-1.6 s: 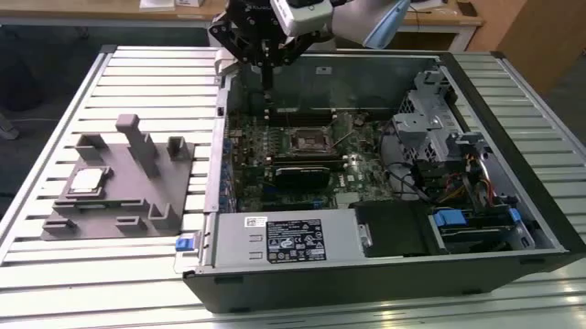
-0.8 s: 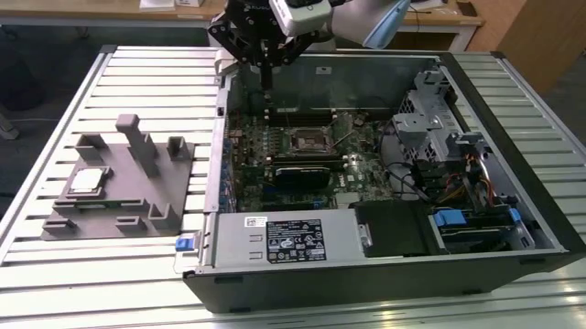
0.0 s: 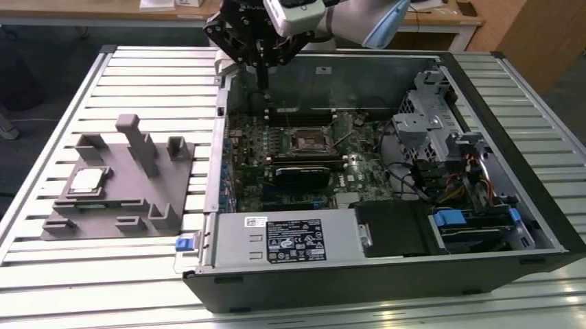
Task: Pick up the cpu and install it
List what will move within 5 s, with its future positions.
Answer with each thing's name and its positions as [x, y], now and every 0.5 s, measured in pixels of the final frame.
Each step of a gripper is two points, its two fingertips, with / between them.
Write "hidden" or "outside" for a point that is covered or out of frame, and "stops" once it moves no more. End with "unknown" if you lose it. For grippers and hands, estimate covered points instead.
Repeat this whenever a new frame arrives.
gripper: [265, 92]/[265, 92] [263, 92]/[262, 92] [260, 92]/[259, 92] [258, 92]/[257, 92] [255, 92]/[254, 92] [252, 92]/[252, 92] [250, 92]/[249, 92] [248, 92]/[248, 92] [247, 93]/[246, 93] stops

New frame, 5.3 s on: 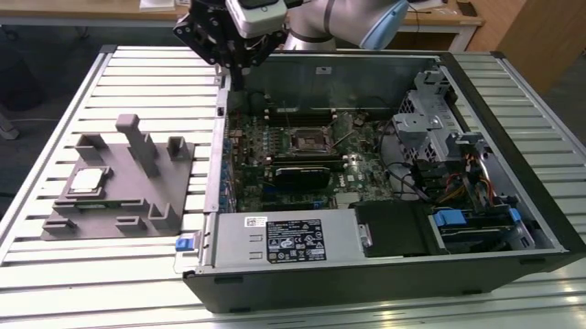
gripper: [242, 93]/[241, 93] [240, 93]/[239, 93] [237, 93]/[237, 93] [235, 93]/[235, 93] [233, 93]/[233, 93] [231, 93]/[230, 93] [228, 93]/[228, 93] [225, 93]/[225, 93] [221, 94]/[221, 94] [218, 94]/[217, 94] [214, 94]/[214, 94]

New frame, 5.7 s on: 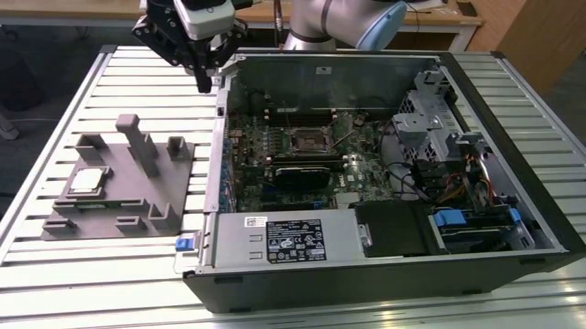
gripper: [210, 94]/[209, 94] [207, 94]/[206, 94] [204, 94]/[203, 94] [201, 95]/[200, 95] [197, 95]/[196, 95] [190, 95]/[189, 95] [183, 95]/[183, 95] [178, 96]/[177, 96] [173, 96]/[173, 96] [169, 96]/[168, 96] [165, 96]/[164, 96]

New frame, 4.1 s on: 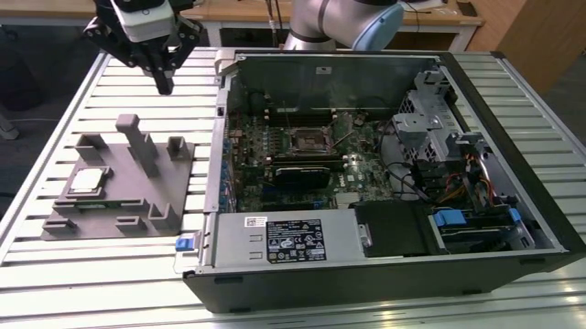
gripper: [172, 96]/[172, 96] [168, 96]/[167, 96] [164, 96]/[163, 96] [159, 96]/[159, 96] [150, 97]/[149, 97] [141, 97]/[140, 97] [135, 97]/[135, 97] [131, 97]/[130, 97] [125, 98]/[125, 98] [121, 98]/[120, 98] [117, 98]/[116, 98]

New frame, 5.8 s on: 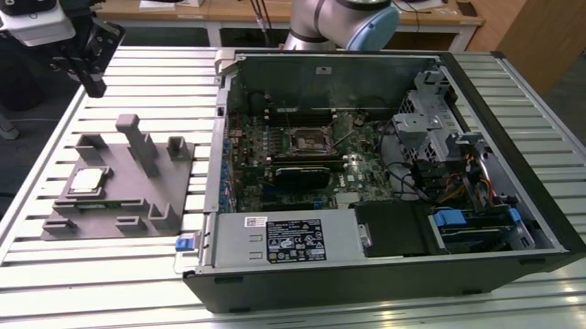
gripper: [106, 99]/[106, 99] [95, 100]/[95, 100] [79, 102]/[78, 101] [63, 103]/[63, 103] [54, 104]/[53, 104] [47, 105]/[47, 105] [44, 106]/[43, 106] [44, 107]/[44, 107] [45, 109]/[45, 109] stops

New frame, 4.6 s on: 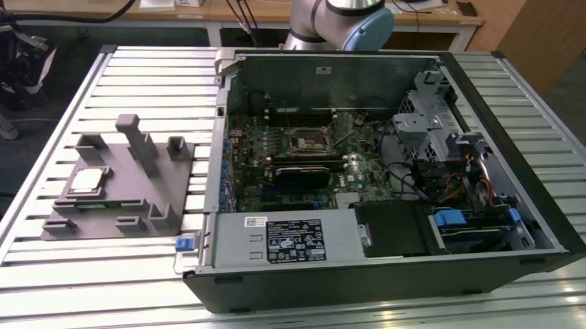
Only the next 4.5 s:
gripper: [46, 110]/[45, 110] [47, 112]/[46, 112] [48, 113]/[47, 113] [48, 114]/[48, 114] [49, 116]/[49, 116] [50, 118]/[50, 118] [52, 120]/[51, 120] [53, 123]/[52, 123] [54, 127]/[53, 126] [54, 132]/[54, 132]

